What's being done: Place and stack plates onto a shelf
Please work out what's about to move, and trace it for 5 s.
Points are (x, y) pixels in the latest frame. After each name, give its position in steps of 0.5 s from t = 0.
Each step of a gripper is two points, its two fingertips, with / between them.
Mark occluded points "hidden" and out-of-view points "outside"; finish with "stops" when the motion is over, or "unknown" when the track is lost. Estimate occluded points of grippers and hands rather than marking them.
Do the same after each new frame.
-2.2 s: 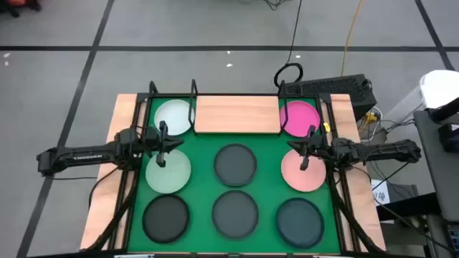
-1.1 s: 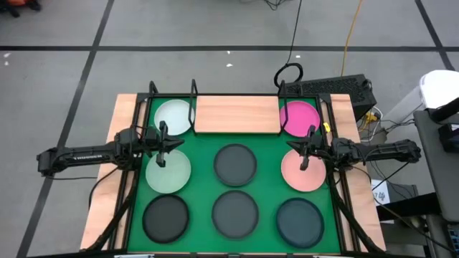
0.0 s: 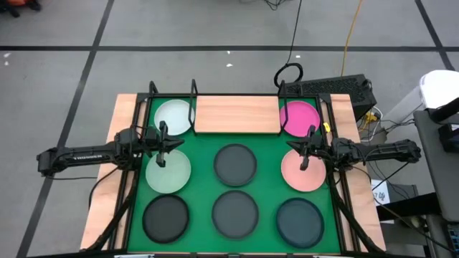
robot's right gripper: (286, 144)/(286, 144) (286, 144)/(286, 144) (286, 144)/(286, 144) (286, 144)/(286, 144) (286, 144)/(286, 144) (286, 144)/(286, 144) (288, 139)/(289, 139) (293, 132)/(293, 132) (268, 145)/(268, 144) (261, 171)/(259, 163) (255, 174)/(251, 167)

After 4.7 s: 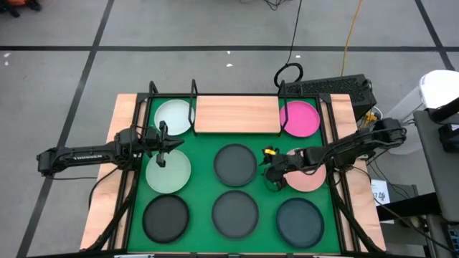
dark gray plate: (235, 165) (237, 160) (241, 144) (249, 114) (254, 111) stops
robot's left gripper: (185, 142)/(185, 142) (185, 142)/(185, 142) (185, 142)/(185, 142) (185, 142)/(185, 142) (185, 142)/(185, 142) (185, 142)/(185, 142) (185, 142)/(185, 142) (185, 142)/(185, 142) (185, 139)/(185, 139) (183, 133)/(183, 133) (177, 135)/(177, 135)
robot's right gripper: (260, 174)/(257, 166) (253, 173)/(250, 167) (248, 172)/(247, 171) (248, 135)/(248, 135) (253, 130)/(253, 130) (253, 132)/(253, 130) (253, 131)/(253, 128) (259, 128)/(260, 122) (266, 135)/(267, 129) stops

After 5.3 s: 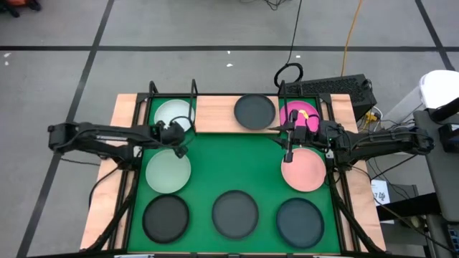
white plate: (174, 117) (174, 116) (174, 115) (174, 115) (173, 112) (173, 112) (172, 109) (170, 101) (167, 92) (183, 89) (228, 94)
robot's left gripper: (179, 137)/(180, 139) (175, 135)/(178, 139) (176, 137)/(176, 137) (179, 134)/(181, 137) (174, 131)/(178, 138) (173, 129)/(177, 136) (174, 127)/(178, 134) (174, 130)/(174, 131) (167, 126)/(167, 127) (202, 101)/(202, 101) (244, 113)/(244, 114)
robot's right gripper: (266, 135)/(267, 129) (266, 135)/(267, 129) (266, 135)/(267, 129) (266, 135)/(267, 130) (266, 136)/(267, 130) (266, 136)/(266, 130) (266, 136)/(266, 130) (266, 136)/(266, 131) (266, 136)/(266, 131) (274, 138)/(274, 131) (283, 136)/(283, 130)

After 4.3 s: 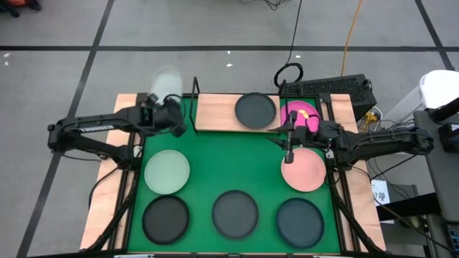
white plate: (166, 87) (210, 92) (255, 97) (257, 104) (256, 110) stops
robot's left gripper: (178, 107)/(178, 108) (231, 110)/(231, 110) (250, 115)/(250, 116) (250, 118)/(250, 120) (250, 116)/(250, 122) (244, 108)/(246, 117) (216, 121)/(219, 130) (202, 132)/(205, 141) stops
robot's right gripper: (266, 136)/(267, 131) (282, 136)/(282, 130) (283, 136)/(283, 130) (283, 136)/(283, 130) (284, 135)/(284, 129) (283, 136)/(283, 130) (281, 139)/(281, 133) (269, 142)/(270, 137) (279, 171)/(279, 167) (284, 201)/(283, 196) (284, 204)/(282, 199)

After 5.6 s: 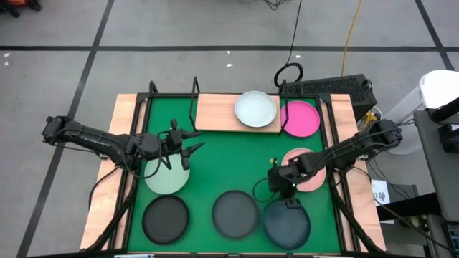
dark blue plate: (286, 224) (256, 168) (252, 106) (254, 110) stops
robot's left gripper: (202, 134)/(205, 143) (203, 132)/(205, 141) (203, 132)/(205, 141) (203, 132)/(205, 141) (205, 140)/(207, 149) (214, 167)/(215, 175) (216, 184)/(217, 191) (218, 192)/(219, 199) (218, 197)/(219, 203) (220, 196)/(222, 202) (223, 194)/(225, 199)
robot's right gripper: (279, 201)/(279, 201) (260, 144)/(260, 144) (264, 92)/(264, 92) (265, 91)/(266, 90) (262, 92)/(264, 88) (262, 130)/(262, 124) (265, 143)/(265, 137) (265, 148)/(265, 142) stops

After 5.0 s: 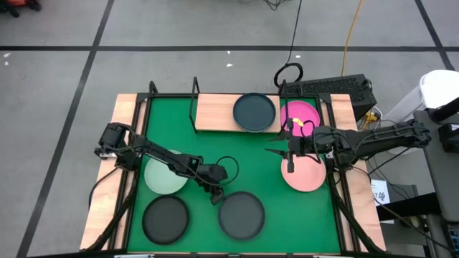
dark gray plate: (242, 216) (236, 217) (231, 217) (228, 218) (228, 218) (231, 211) (244, 161) (253, 116) (255, 110) stops
robot's left gripper: (223, 194)/(225, 199) (223, 197)/(224, 199) (227, 191)/(227, 191) (226, 188)/(226, 192) (223, 192)/(223, 200) (224, 192)/(224, 193) (236, 130)/(237, 131) (241, 96)/(241, 96) (241, 93)/(244, 96) (244, 86)/(248, 92) (221, 81)/(223, 90)
robot's right gripper: (265, 148)/(265, 142) (265, 148)/(265, 142) (265, 148)/(265, 142) (265, 149)/(266, 143) (265, 148)/(266, 141) (266, 148)/(267, 141) (285, 149)/(284, 142) (281, 151)/(281, 143) (281, 151)/(281, 144) (280, 144)/(281, 137) (283, 140)/(285, 134)

